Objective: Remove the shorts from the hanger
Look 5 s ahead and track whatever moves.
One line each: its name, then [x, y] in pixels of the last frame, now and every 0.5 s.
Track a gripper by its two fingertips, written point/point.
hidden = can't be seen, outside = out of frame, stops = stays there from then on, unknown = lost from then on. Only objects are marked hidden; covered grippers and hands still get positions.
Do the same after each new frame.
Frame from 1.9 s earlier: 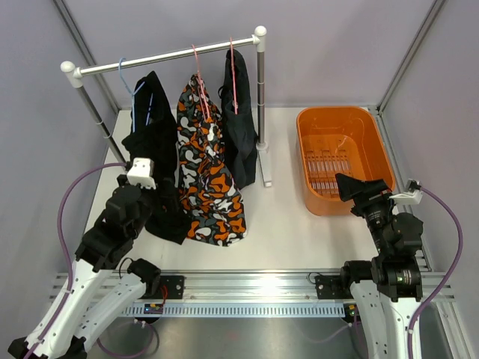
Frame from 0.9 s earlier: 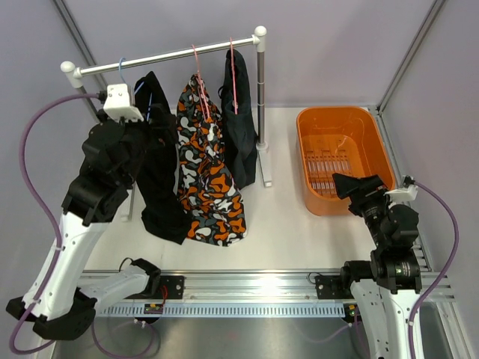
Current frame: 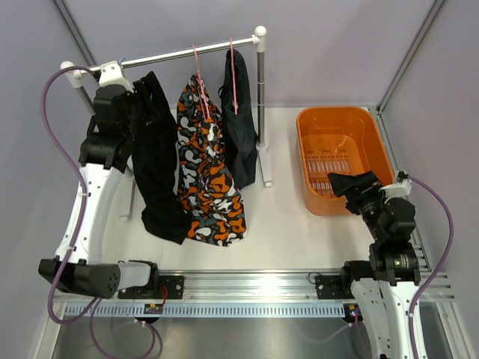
black shorts: [158, 159] [158, 159] [159, 159] [161, 161] [160, 171] [175, 187] [200, 199] [207, 204] [198, 211] [196, 206] [200, 208]
orange camouflage shorts: [208, 171] [208, 171] [208, 171] [208, 171] [208, 171] [215, 173] [244, 168] [255, 165] stops
blue wire hanger: [138, 108] [138, 108] [140, 108] [144, 112] [149, 130] [178, 147] [217, 171] [222, 179] [212, 183] [213, 180] [206, 167]
pink wire hanger: [202, 93] [202, 93] [202, 93] [202, 93] [202, 93] [209, 93] [233, 91] [239, 90] stops
robot's left gripper: [130, 109]/[150, 102] [132, 102]/[148, 95] [136, 100]/[143, 98] [138, 100]/[138, 100] [136, 115]/[136, 115] [170, 140]/[170, 140] [235, 179]/[235, 179] [226, 183]/[226, 183] [214, 187]/[214, 187] [198, 186]/[199, 186] [188, 183]/[188, 183]
robot's right gripper: [331, 174]/[344, 186] [332, 172]/[346, 184] [331, 172]/[346, 184] [330, 172]/[344, 184] [325, 173]/[341, 183] [313, 175]/[330, 181] [291, 177]/[307, 176] [250, 174]/[269, 170] [241, 166]/[245, 165] [258, 154]/[259, 154] [263, 154]/[263, 154]

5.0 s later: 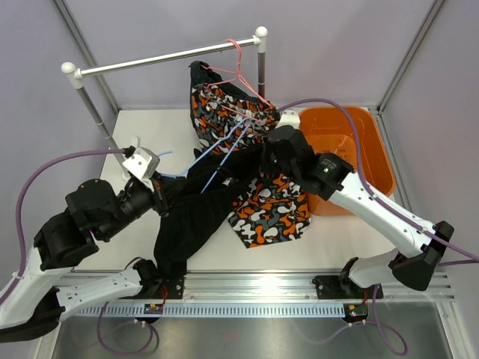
black shorts: [201, 209] [199, 235] [218, 237] [254, 235] [260, 234] [260, 234] [260, 235] [258, 235] [260, 227] [303, 181] [373, 145]
blue wire hanger: [206, 166] [191, 137] [165, 123] [172, 119] [169, 103] [165, 104] [158, 105] [147, 114] [151, 109] [147, 110] [146, 109]
robot's left gripper: [188, 179]/[188, 179] [188, 133]/[188, 133] [158, 117]/[158, 117] [166, 109]/[166, 109] [162, 91]/[162, 91] [158, 91]/[158, 91] [153, 97]/[158, 96] [132, 98]/[151, 92] [140, 112]/[164, 109] [166, 145]/[187, 148] [176, 164]/[195, 170]
robot's right gripper: [259, 158]/[259, 158] [218, 220]/[218, 220] [258, 200]/[258, 200] [285, 193]/[285, 193] [294, 189]/[294, 189] [294, 191]/[295, 191] [292, 192]/[292, 192] [290, 193]/[290, 193] [282, 180]/[282, 180] [357, 94]/[357, 94] outside

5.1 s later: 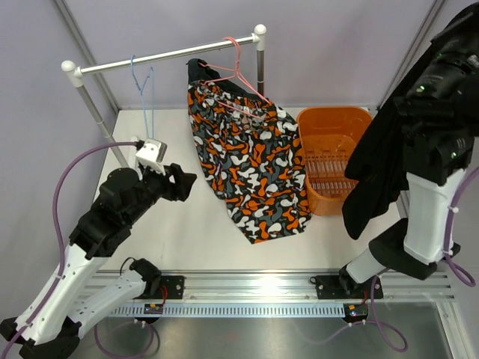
black shorts: [393, 135] [365, 131] [335, 156] [332, 161] stops
orange camouflage shorts: [251, 162] [251, 162] [251, 162] [251, 162] [249, 162] [238, 166] [229, 166] [224, 165] [224, 165] stops
blue wire hanger: [146, 108] [151, 108] [147, 108] [150, 108] [149, 108] [150, 109] [152, 110] [151, 109] stops
pink wire hanger: [238, 87] [238, 87] [238, 87] [238, 87] [236, 88] [228, 89] [223, 88] stops
robot's left gripper: [177, 169]/[196, 175] [180, 175]/[198, 182] [180, 175]/[199, 182] [183, 174]/[201, 181] [183, 173]/[202, 180] [182, 154]/[203, 159] [200, 100]/[224, 102] [209, 80]/[233, 82] [212, 75]/[231, 76] [212, 75]/[229, 75] [220, 75]/[221, 75]
robot's right gripper: outside [387, 32]/[387, 33] [350, 111]/[363, 120] [339, 105]/[363, 118] [284, 112]/[303, 116] [255, 141]/[273, 141] [228, 155]/[247, 153] [221, 159]/[239, 158] stops

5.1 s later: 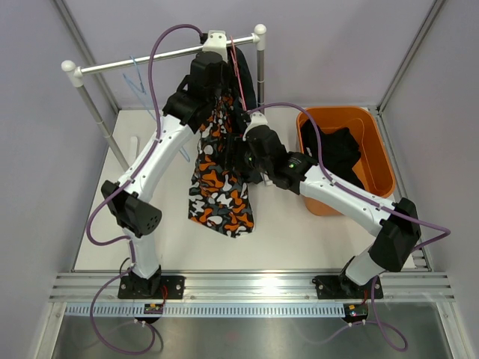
orange camouflage shorts: [219, 163] [206, 160] [189, 191] [181, 212] [177, 225] [175, 223] [173, 225] [169, 236] [174, 245] [236, 213] [287, 175]
pink wire hanger: [219, 88] [197, 99] [183, 136] [179, 159] [178, 176] [179, 175] [180, 177] [175, 171] [169, 153] [163, 139] [171, 132]
robot's left gripper: [219, 76]/[220, 76] [202, 78]/[203, 78] [188, 116]/[188, 117] [190, 155]/[190, 156] [189, 164]/[189, 165] [185, 169]/[185, 169] [175, 175]/[176, 175] [169, 168]/[169, 169] [162, 135]/[163, 135] [155, 130]/[155, 130] [157, 128]/[158, 128]
robot's right gripper: [219, 159]/[237, 158] [230, 151]/[251, 149] [239, 151]/[261, 150] [213, 162]/[236, 157] [206, 165]/[226, 161] [222, 160]/[223, 160] [238, 150]/[238, 150] [222, 174]/[222, 174] [217, 198]/[217, 198] [285, 142]/[285, 142] [363, 51]/[363, 51]

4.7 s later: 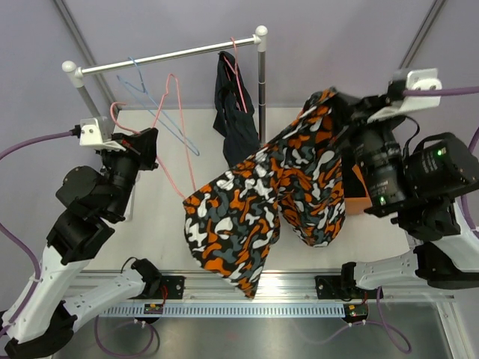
orange camouflage shorts: [266, 191] [307, 161] [346, 162] [343, 175] [336, 188] stops
blue wire hanger: [155, 109] [154, 109] [150, 110] [148, 108] [149, 105] [151, 102] [153, 101] [153, 100] hidden hidden [151, 109]
pink wire hanger: [166, 135] [175, 129] [177, 168] [178, 178] [179, 178] [185, 172] [189, 149] [183, 116] [185, 102] [184, 101] [180, 104]
robot's left gripper: [155, 129]/[155, 129] [163, 132]/[163, 131] [172, 156]/[173, 156] [173, 159]/[174, 159] [174, 159]/[175, 159] [181, 156]/[182, 157] [185, 123]/[186, 123] [178, 85]/[179, 85] [180, 75]/[181, 75] [181, 81]/[188, 80] [177, 83]/[189, 82]
robot's right gripper: [337, 90]/[337, 90] [371, 37]/[371, 37] [409, 67]/[409, 67] [383, 73]/[383, 73] [325, 163]/[325, 163] [331, 137]/[341, 146] [346, 120]/[362, 133] [343, 137]/[358, 147] [337, 147]/[352, 156] [327, 175]/[342, 183] [325, 192]/[341, 202]

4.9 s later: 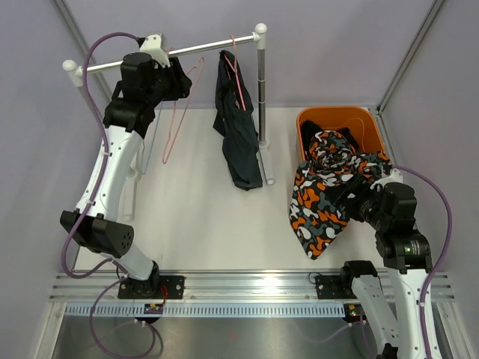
orange camouflage shorts: [335, 191] [335, 191] [336, 190] [338, 187] [337, 178] [347, 171] [343, 172] stops
robot's left gripper: [178, 83]/[190, 82] [173, 86]/[188, 84] [171, 87]/[187, 86] [172, 92]/[188, 91] [166, 98]/[186, 96] [159, 102]/[182, 100] [150, 104]/[175, 101] [166, 100]/[191, 102] [217, 87]/[243, 88] [216, 66]/[242, 63] [219, 68]/[238, 65]
robot's right gripper: [325, 190]/[341, 200] [330, 206]/[347, 223] [332, 214]/[346, 233] [334, 209]/[334, 209] [348, 152]/[348, 152] [358, 124]/[358, 124] [341, 162]/[341, 163] [348, 136]/[360, 154] [352, 143]/[366, 159] [348, 160]/[364, 175] [347, 162]/[362, 177]

